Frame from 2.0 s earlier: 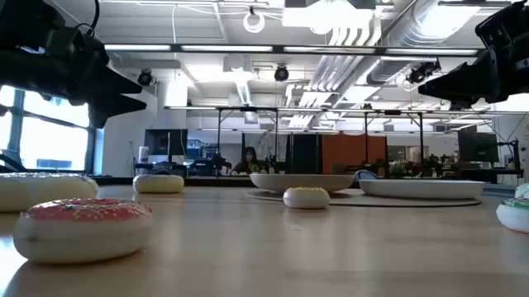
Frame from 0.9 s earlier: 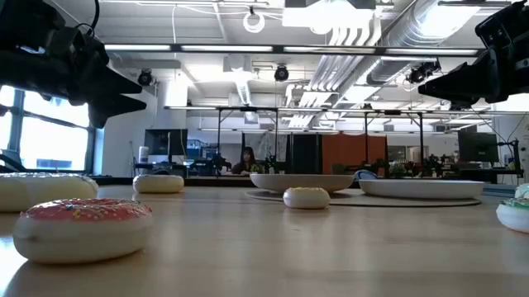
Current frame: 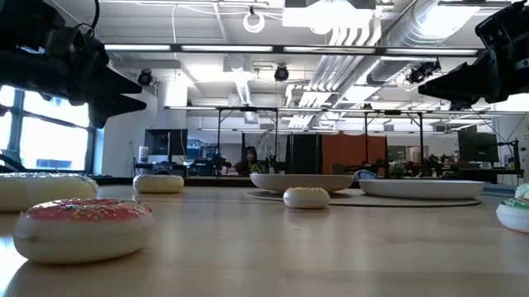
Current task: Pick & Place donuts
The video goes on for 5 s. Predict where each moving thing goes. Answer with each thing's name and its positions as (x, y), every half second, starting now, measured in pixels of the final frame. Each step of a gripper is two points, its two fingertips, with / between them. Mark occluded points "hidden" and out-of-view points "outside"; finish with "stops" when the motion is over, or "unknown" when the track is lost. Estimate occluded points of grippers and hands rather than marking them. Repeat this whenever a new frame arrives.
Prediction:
robot's left gripper: (145, 106)/(141, 91) (145, 106)/(141, 91) (145, 106)/(141, 91) (145, 106)/(141, 91) (145, 106)/(141, 91) (145, 106)/(141, 91) (146, 108)/(144, 94) (146, 108)/(142, 94) (146, 105)/(142, 91) (151, 84)/(146, 71) (151, 84)/(146, 71)
robot's right gripper: (425, 89)/(419, 92) (425, 89)/(419, 92) (425, 89)/(419, 92) (423, 90)/(418, 92) (427, 70)/(419, 75) (420, 57)/(415, 61) (410, 65)/(406, 68) (418, 91)/(412, 97) (432, 49)/(421, 62) (523, 169)/(508, 175) outside

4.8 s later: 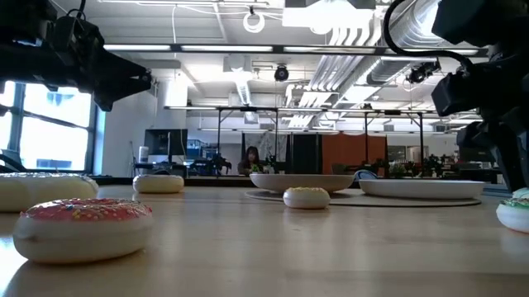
mint-green iced donut: (526, 196) (527, 198) (400, 135) (407, 156) (414, 177) stops
orange glazed donut: (158, 184) (158, 184) (158, 184) (158, 184) (158, 184) (158, 184) (158, 184) (158, 184) (158, 184) (159, 184) (180, 166)
robot's left gripper: (151, 84)/(146, 71) (151, 84)/(146, 71) (152, 67)/(147, 51) (152, 65)/(147, 50) (152, 66)/(147, 50) (153, 73)/(149, 60) (151, 63)/(142, 46) (163, 84)/(164, 71) (161, 150)/(166, 146) (152, 183)/(158, 183) (160, 188)/(160, 188)
robot's right gripper: outside/(522, 196) outside (386, 120)/(386, 120) (408, 159)/(409, 159) (409, 162)/(415, 159) (326, 82)/(331, 87) (261, 102)/(265, 106) (252, 104)/(256, 105) (254, 105)/(259, 105) (255, 106)/(260, 105) (278, 85)/(282, 85)

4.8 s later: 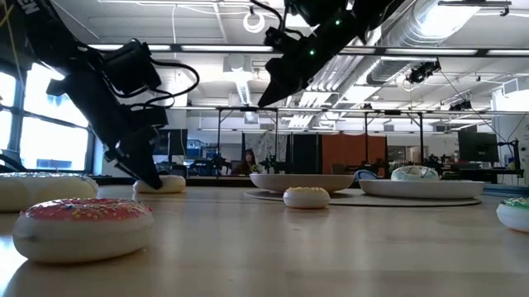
orange glazed donut: (160, 184) (211, 138) (263, 92) (316, 71) (378, 109) (394, 128) (389, 136) (393, 133) (426, 159) (443, 173) (444, 174)
robot's left gripper: (153, 192)/(157, 193) (206, 144)/(207, 143) (278, 28)/(278, 27) (311, 72)/(312, 71) (385, 107)/(385, 106) (387, 130)/(388, 130) (389, 127)/(390, 126) (392, 125)/(394, 124) (385, 133)/(397, 127) (354, 152)/(367, 148) (301, 55)/(311, 44)
robot's right gripper: (261, 104)/(265, 102) (308, 58)/(313, 62) (313, 42)/(317, 48) (313, 42)/(317, 48) (316, 46)/(321, 51) (337, 66)/(341, 66) (334, 64)/(338, 66) (334, 64)/(337, 65) (335, 64)/(338, 66) (337, 67)/(340, 68) (333, 63)/(336, 65)

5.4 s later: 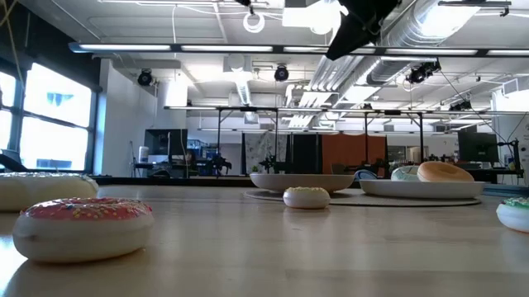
pale blue iced donut: (43, 192) (43, 192) (43, 192) (43, 192) (43, 192) (43, 192) (43, 192) (43, 192) (43, 192) (43, 192) (113, 159)
robot's left gripper: (250, 7)/outside outside (125, 36)/(128, 21) (112, 76)/(114, 65) (111, 85)/(114, 73) (111, 85)/(114, 73) (105, 90)/(106, 77) (94, 96)/(91, 80) (85, 98)/(80, 82) (83, 99)/(78, 82) (71, 101)/(62, 82)
robot's right gripper: (327, 58)/(331, 60) (318, 49)/(322, 52) (313, 38)/(318, 42) (332, 35)/(333, 42) (356, 40)/(354, 51) (320, 54)/(317, 64) (227, 65)/(225, 73) (71, 102)/(77, 106) (51, 142)/(60, 141) (56, 177)/(65, 171) (107, 170)/(108, 169)

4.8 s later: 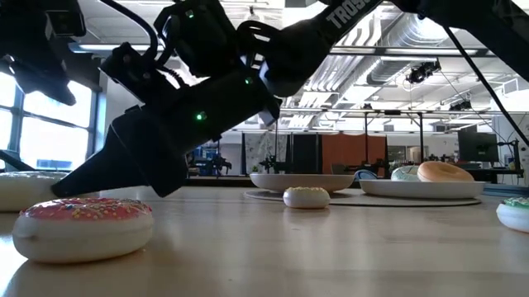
pale blue iced donut: (41, 191) (221, 111) (322, 132) (392, 155) (409, 172) (415, 174) stops
small green sprinkled donut: (518, 215) (518, 215) (518, 215) (518, 215) (518, 215) (518, 215) (518, 215) (489, 201) (415, 167) (340, 132) hidden
robot's left gripper: (75, 101)/(68, 82) (71, 101)/(62, 82) (71, 101)/(62, 82) (72, 101)/(64, 82) (76, 99)/(68, 81) (98, 96)/(96, 81) (104, 99)/(103, 87) (106, 99)/(106, 88) (108, 96)/(108, 84) (113, 92)/(115, 80) (116, 88)/(118, 74)
robot's right gripper: (67, 191)/(70, 188) (226, 98)/(226, 98) (339, 107)/(339, 106) (398, 143)/(398, 142) (409, 164)/(408, 161) (391, 143)/(388, 136) (439, 117)/(416, 129) outside/(500, 174) outside/(517, 230) (318, 109)/(319, 109) (316, 167)/(316, 167)

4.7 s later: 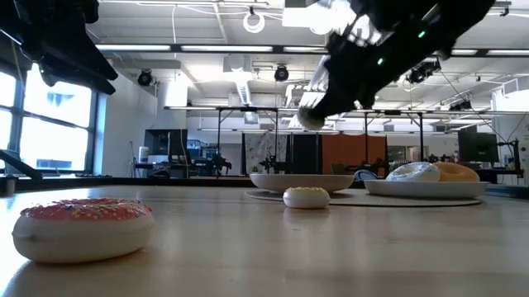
small yellow sprinkled donut: (307, 198) (307, 198) (307, 198) (307, 198) (307, 198) (307, 197) (311, 191) (315, 183) (319, 177) stops
robot's left gripper: (116, 89)/(117, 76) (116, 88)/(118, 74) (116, 88)/(117, 74) (116, 87)/(118, 73) (117, 86)/(119, 71) (117, 86)/(119, 71) (117, 87)/(119, 72) (117, 87)/(118, 72) (117, 87)/(118, 72) (90, 129)/(91, 117) outside
robot's right gripper: (309, 119)/(309, 119) (319, 177)/(320, 177) (315, 173)/(317, 172) (319, 159)/(322, 161) (298, 146)/(295, 149) (302, 197)/(301, 197) (297, 133)/(297, 133) (324, 177)/(324, 177) (319, 171)/(322, 171) (306, 126)/(309, 127) (306, 125)/(309, 127)

